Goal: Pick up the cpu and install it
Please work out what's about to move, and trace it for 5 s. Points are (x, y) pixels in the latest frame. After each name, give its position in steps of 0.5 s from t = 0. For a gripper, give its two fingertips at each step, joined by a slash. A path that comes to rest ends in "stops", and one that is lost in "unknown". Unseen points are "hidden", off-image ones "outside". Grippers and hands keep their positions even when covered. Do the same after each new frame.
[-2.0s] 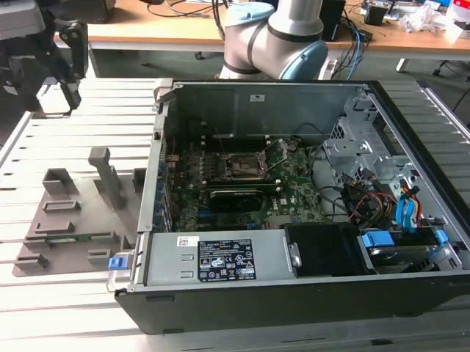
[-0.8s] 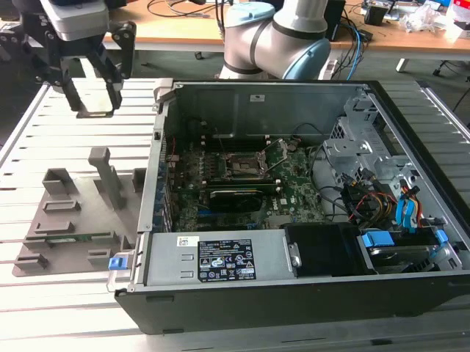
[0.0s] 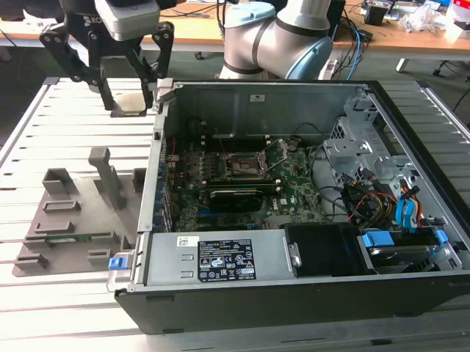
square silver CPU: (128, 105) (147, 104) (165, 104) (183, 103) (195, 102) (204, 102) (215, 102) (226, 103) (235, 104) (245, 106) (254, 109)
gripper: (152, 108)/(118, 110) (174, 107)/(141, 109) (188, 106)/(156, 108) (205, 105)/(173, 107) (211, 105)/(180, 107) (224, 104)/(193, 105) (235, 104)/(204, 106) (242, 105)/(212, 107) (251, 106)/(221, 107) (260, 107)/(231, 108) (269, 111)/(241, 113)

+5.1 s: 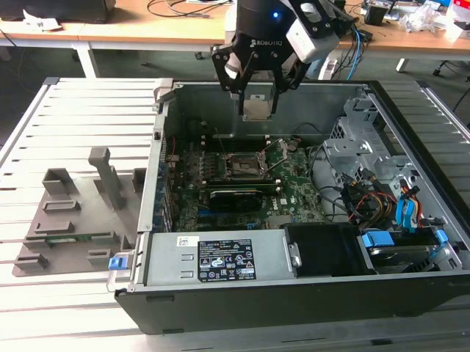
square silver CPU: (256, 110) (260, 114) (264, 119) (264, 124) (262, 128) (260, 132) (260, 136) (259, 139) (258, 141) stops
gripper: (270, 113)/(243, 114) (274, 117)/(247, 118) (277, 121)/(251, 123) (275, 126)/(250, 127) (273, 130)/(248, 131) (272, 134)/(247, 135) (271, 138)/(247, 139) (271, 141)/(247, 142) stops

